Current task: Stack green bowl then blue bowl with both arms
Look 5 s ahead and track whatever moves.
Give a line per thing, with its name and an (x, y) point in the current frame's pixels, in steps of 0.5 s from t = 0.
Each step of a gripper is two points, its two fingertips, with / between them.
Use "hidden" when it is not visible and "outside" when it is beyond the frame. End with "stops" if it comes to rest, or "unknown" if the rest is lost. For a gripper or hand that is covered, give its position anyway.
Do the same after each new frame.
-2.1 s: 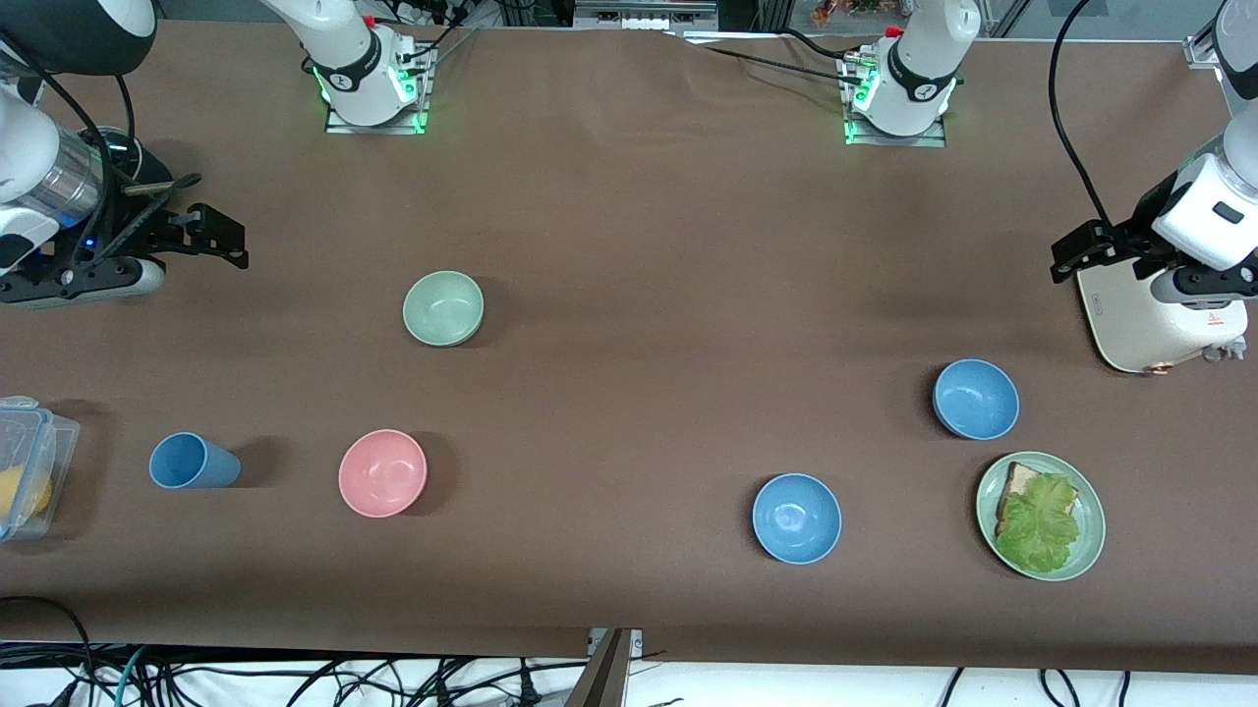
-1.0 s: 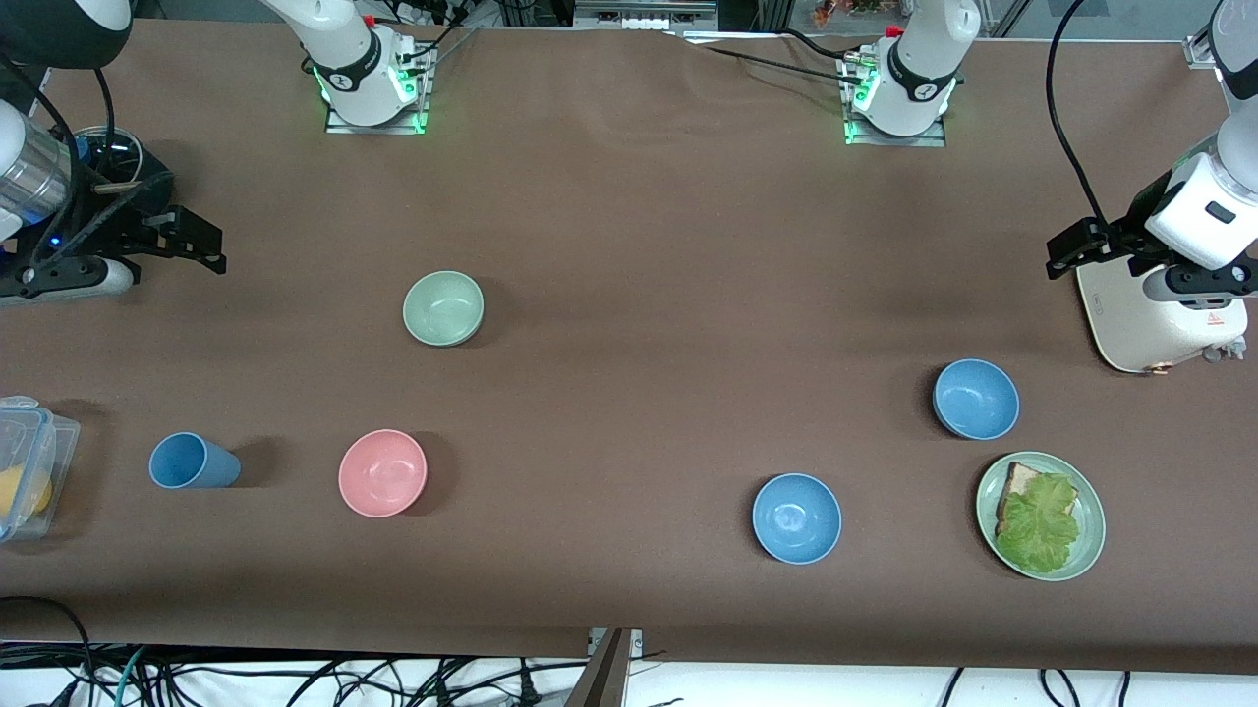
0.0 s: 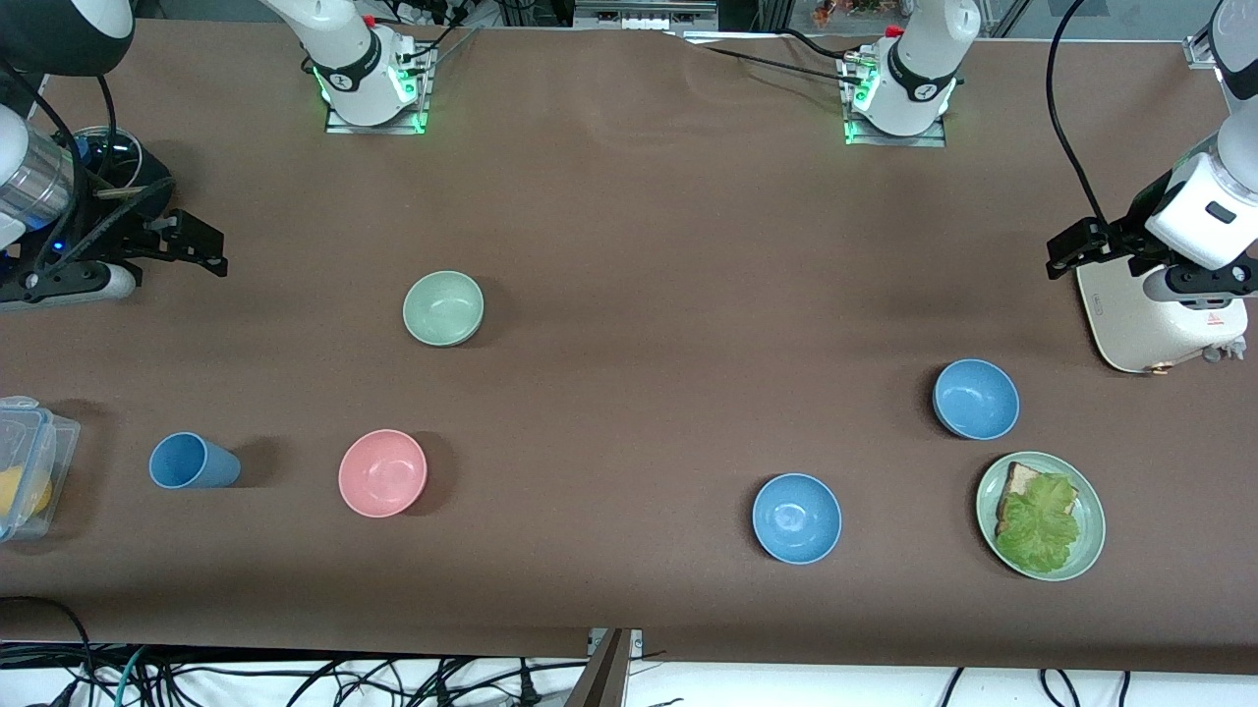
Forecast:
robot's right gripper: (145, 279)/(221, 269) (145, 278)/(221, 269) (145, 278)/(221, 269) (144, 278)/(221, 269) (146, 280)/(222, 270) (168, 286)/(241, 275) (180, 275)/(253, 264) (216, 278)/(283, 266) (316, 298)/(373, 292) (367, 313)/(417, 310) (408, 319)/(443, 317)

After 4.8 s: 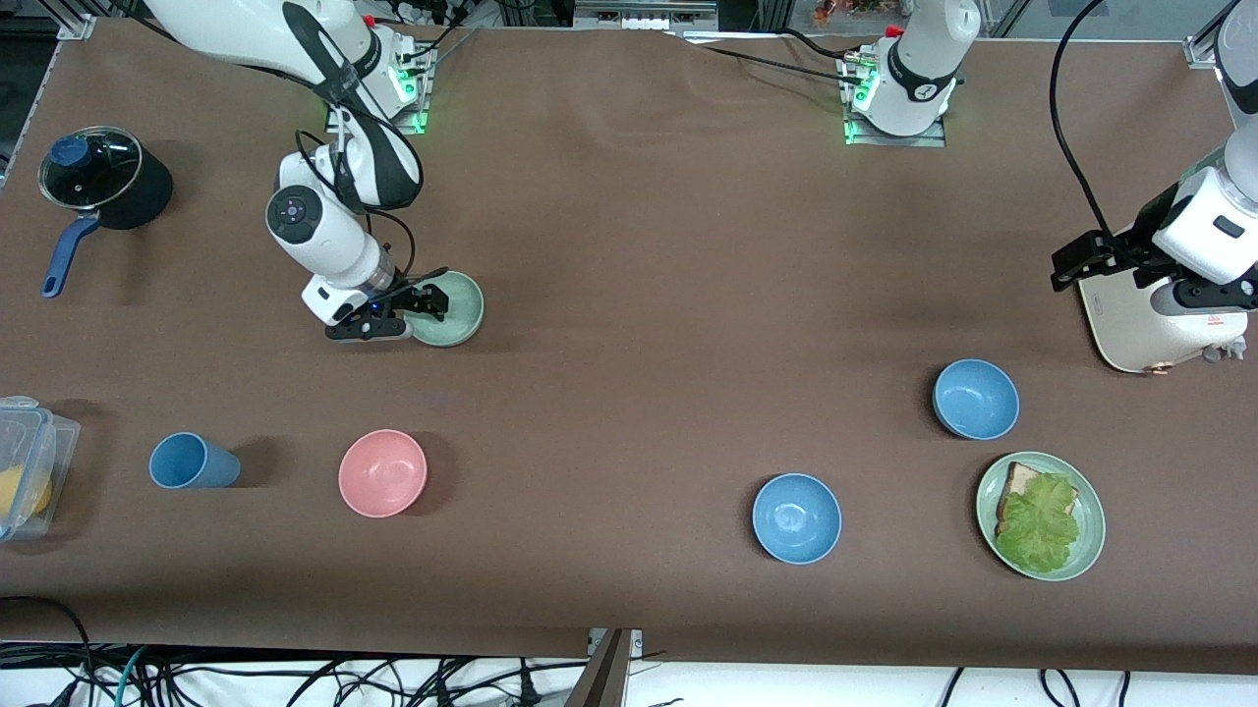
green bowl: (442, 308) (457, 309) (489, 322) (573, 335) (657, 348) (693, 355) stops
blue bowl: (975, 399) (975, 399) (975, 399) (975, 399) (975, 399) (975, 399) (975, 399) (975, 399) (972, 400) (910, 391) (815, 372)
robot's left gripper: (1056, 284)/(1132, 280) (1056, 284)/(1132, 280) (1057, 284)/(1132, 280) (1059, 284)/(1135, 280) (1064, 287)/(1140, 282) (1030, 326)/(1097, 323) (1029, 385)/(1082, 387) (985, 404)/(1025, 406) (999, 408)/(1005, 408) (987, 408)/(990, 408) (842, 372)/(845, 372)
robot's right gripper: (394, 319)/(439, 316) (420, 322)/(434, 322) (452, 327)/(455, 327) (600, 335)/(602, 335) (650, 350)/(652, 350) (637, 351)/(668, 357) (522, 364)/(580, 379) (301, 364)/(366, 371) (192, 261)/(261, 269) (169, 251)/(239, 256) (160, 251)/(232, 256)

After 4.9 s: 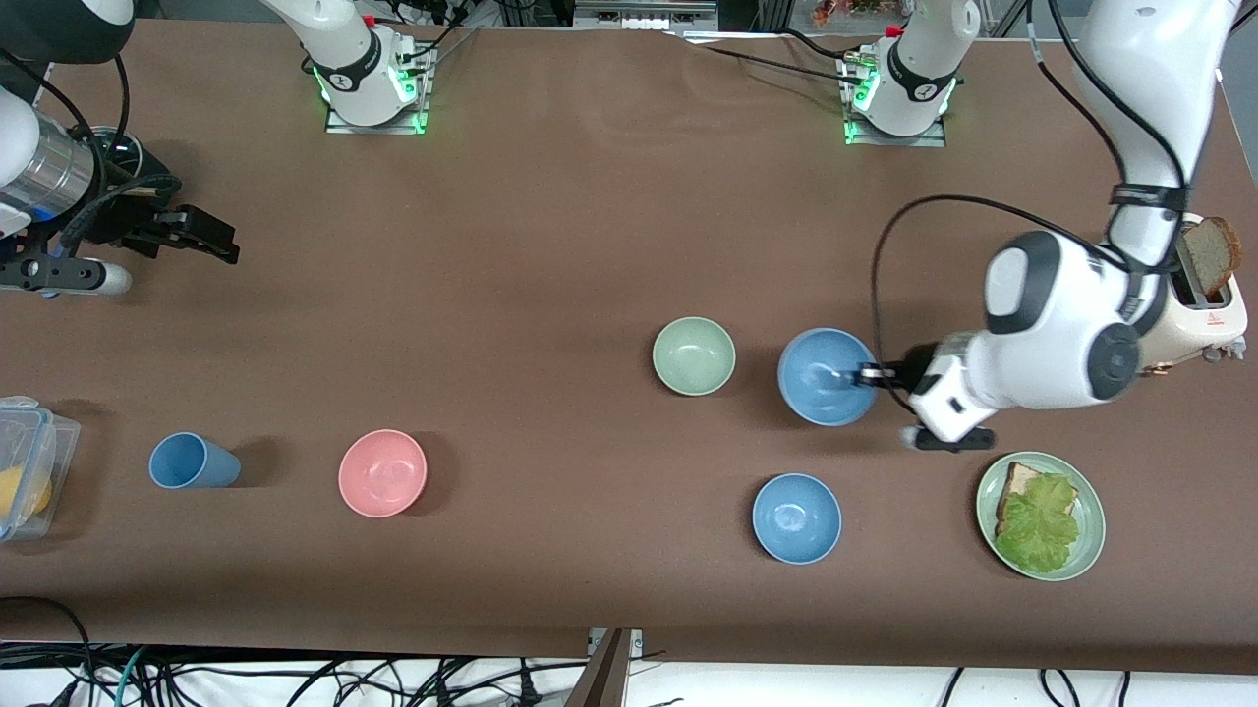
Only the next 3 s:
blue bowl: (828, 375) (715, 346) (698, 340) (695, 350) stops
robot's left gripper: (858, 378)/(861, 378) (743, 347)/(746, 347) (726, 342)/(729, 342) (712, 342)/(746, 343) (820, 346)/(876, 344) (973, 339)/(1041, 328) (985, 311)/(1054, 301)

